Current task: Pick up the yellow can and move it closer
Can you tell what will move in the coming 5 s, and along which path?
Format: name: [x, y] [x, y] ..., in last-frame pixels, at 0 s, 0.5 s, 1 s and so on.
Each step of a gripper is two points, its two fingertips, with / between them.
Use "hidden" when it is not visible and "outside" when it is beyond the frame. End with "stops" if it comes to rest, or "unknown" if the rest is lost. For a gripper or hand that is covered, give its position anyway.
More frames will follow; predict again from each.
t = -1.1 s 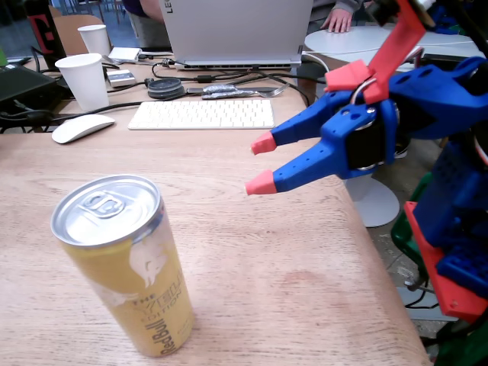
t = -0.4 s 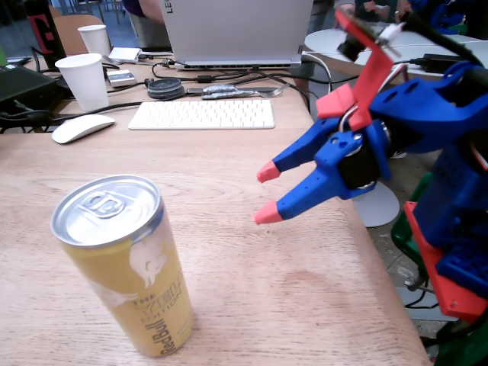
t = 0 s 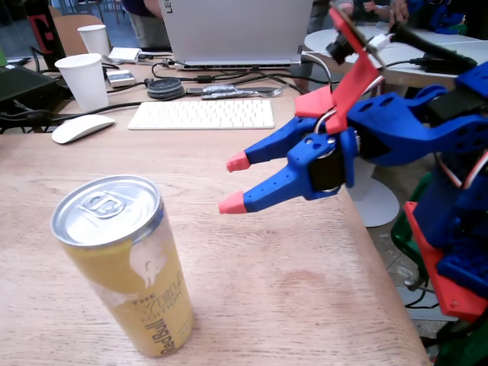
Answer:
yellow Red Bull can: [128, 264] [128, 264] [128, 264] [128, 264] [128, 264] [128, 264] [117, 260] [99, 252] [99, 248] [133, 230] [213, 199]
gripper: [218, 183]/[223, 173] [217, 232]/[217, 216] [226, 244]/[219, 194] [215, 231]/[213, 186] [166, 244]/[178, 196] [112, 245]/[133, 195] [78, 249]/[105, 196] [58, 258]/[74, 230] [58, 258]/[73, 230] [57, 237]/[74, 208] [190, 220]/[185, 193]

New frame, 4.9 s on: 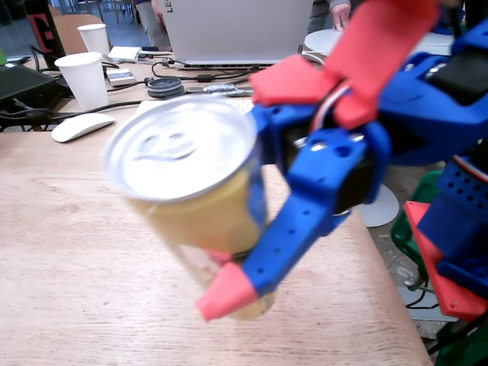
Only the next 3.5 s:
yellow Red Bull can: [197, 201] [276, 191] [272, 178] stops
gripper: [149, 231]/[150, 201] [219, 211]/[211, 187] [236, 183]/[236, 167] stops

